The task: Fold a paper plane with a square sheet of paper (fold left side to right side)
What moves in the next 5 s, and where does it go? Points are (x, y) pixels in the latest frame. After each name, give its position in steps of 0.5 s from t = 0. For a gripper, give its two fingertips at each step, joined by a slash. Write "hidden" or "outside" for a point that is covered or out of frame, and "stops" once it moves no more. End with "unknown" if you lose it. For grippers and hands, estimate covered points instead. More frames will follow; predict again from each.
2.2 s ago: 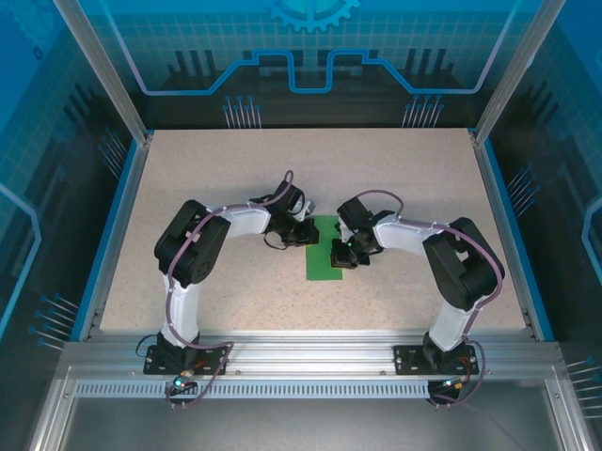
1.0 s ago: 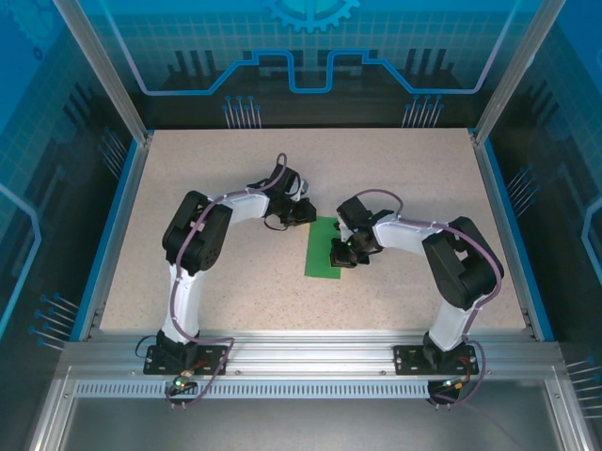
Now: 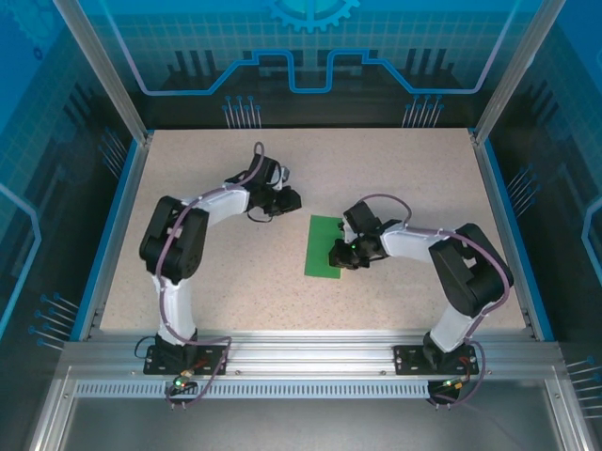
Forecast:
robot's left gripper: (295, 208)/(299, 206) (310, 232)/(315, 231) (311, 241)/(316, 239) (311, 241)/(316, 239) (308, 238)/(318, 235) (306, 239)/(322, 247) (326, 263)/(342, 282) (321, 261)/(337, 281) (325, 267)/(329, 272) (325, 259)/(325, 259) (316, 256)/(317, 256)
robot's right gripper: (331, 264)/(335, 264) (335, 243)/(350, 248) (336, 258)/(346, 263) (334, 262)/(343, 266) (331, 256)/(339, 261) (328, 239)/(335, 245) (327, 232)/(334, 238) (328, 234)/(334, 239) (328, 236)/(335, 242) (331, 233)/(338, 238) (345, 243)/(349, 245)

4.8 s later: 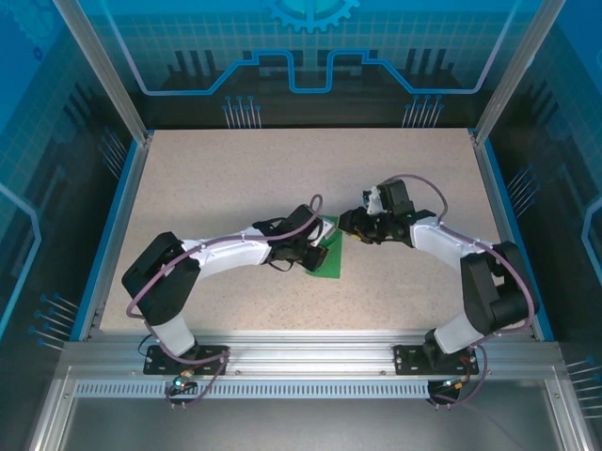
robot's right gripper: (338, 226)/(347, 231) (338, 266)/(339, 266) (335, 274)/(336, 275) (338, 274)/(340, 274) (342, 274)/(344, 274) (343, 274)/(344, 274) (343, 274)/(344, 274) (343, 274)/(344, 274) (343, 274)/(344, 274) (345, 264)/(346, 264) (328, 244)/(329, 244)

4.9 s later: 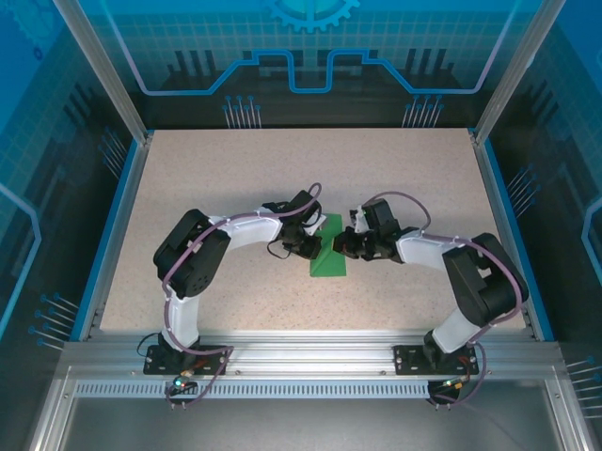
robot's left gripper: (312, 254)/(315, 255) (312, 254)/(315, 255) (313, 254)/(316, 255) (313, 254)/(318, 256) (308, 246)/(315, 249) (323, 266)/(329, 267) (322, 267)/(328, 268) (318, 269)/(324, 270) (319, 270)/(319, 270) stops
robot's right gripper: (333, 247)/(333, 248) (323, 243)/(323, 243) (326, 248)/(326, 248) (329, 250)/(329, 251) (329, 250)/(329, 251) (329, 250)/(329, 251) (329, 250)/(329, 251) (329, 250)/(329, 251) (329, 249)/(329, 249) (326, 257)/(326, 258) (325, 258)/(325, 258)

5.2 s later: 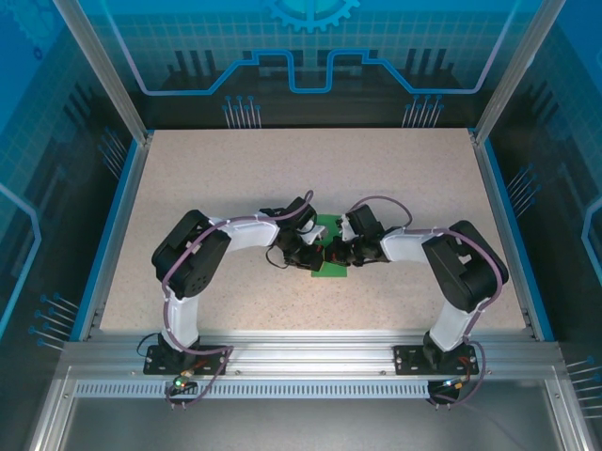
green paper sheet: (329, 245) (333, 245) (341, 243) stops
robot's left gripper: (319, 270)/(319, 270) (319, 269)/(319, 269) (320, 268)/(320, 268) (315, 270)/(315, 270) (325, 256)/(325, 256) (327, 260)/(327, 260) (326, 260)/(326, 260) (326, 260)/(326, 260) (326, 260)/(326, 260) (326, 260)/(326, 260) (311, 244)/(322, 245)
robot's right gripper: (325, 259)/(325, 259) (329, 258)/(329, 258) (337, 254)/(337, 254) (337, 254)/(337, 254) (337, 254)/(337, 254) (337, 254)/(337, 254) (338, 253)/(338, 253) (343, 252)/(343, 252) (357, 245)/(357, 245) (364, 239)/(364, 240) (359, 240)/(366, 246)

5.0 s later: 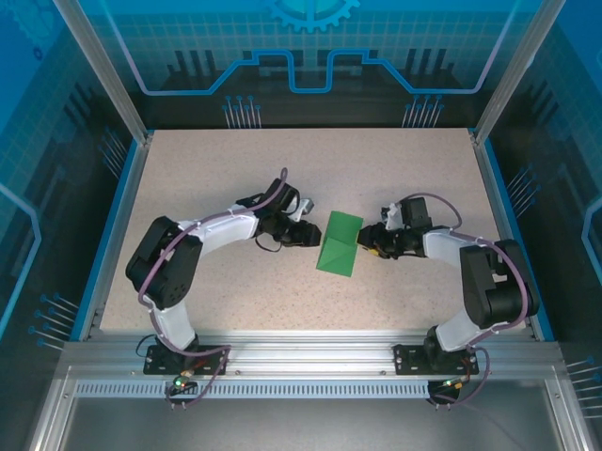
green paper sheet: (340, 243) (340, 243) (340, 243) (340, 243) (340, 243) (340, 238) (342, 182) (320, 167) (311, 168) (310, 176) (308, 186)
robot's left gripper: (308, 243)/(319, 243) (318, 248)/(327, 247) (327, 244)/(328, 244) (325, 240)/(326, 240) (324, 240)/(327, 240) (292, 222)/(306, 217) (275, 188)/(286, 185) (299, 189)/(304, 194) (303, 188)/(305, 191) (303, 188)/(303, 188) (301, 203)/(301, 203)
robot's right gripper: (356, 241)/(364, 246) (352, 243)/(359, 248) (351, 243)/(359, 249) (346, 246)/(354, 252) (337, 246)/(343, 250) (340, 235)/(341, 235) (342, 188)/(343, 188) (321, 184)/(321, 183) (318, 184)/(318, 184) (318, 188)/(319, 186) (358, 190)/(373, 191)

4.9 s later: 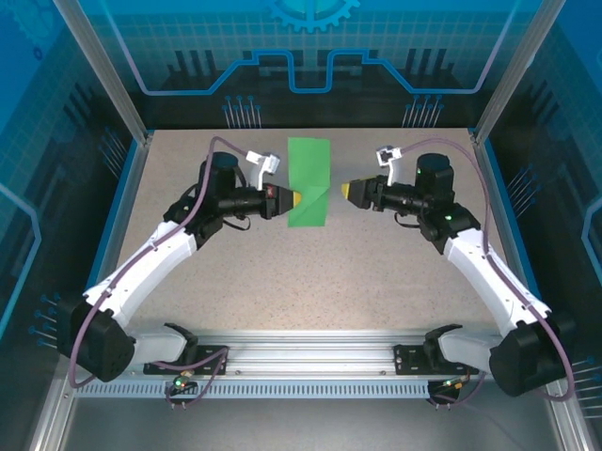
green paper sheet: (309, 182) (298, 211) (282, 235) (298, 238) (302, 241) stops
robot's left gripper: (299, 198)/(299, 198) (294, 224)/(294, 224) (276, 239)/(276, 239) (300, 247)/(302, 248) (311, 243)/(326, 248) (264, 233)/(283, 230) (247, 232)/(271, 225) (247, 232)/(270, 224) (253, 239)/(275, 230) (260, 249)/(280, 240) (269, 257)/(288, 249)
robot's right gripper: (343, 187)/(352, 185) (393, 208)/(419, 218) (399, 217)/(424, 229) (396, 220)/(421, 233) (386, 224)/(408, 237) (334, 229)/(360, 235) (307, 224)/(335, 229) (290, 220)/(317, 223) (299, 221)/(317, 221) (303, 226)/(313, 226) (304, 226)/(314, 226)

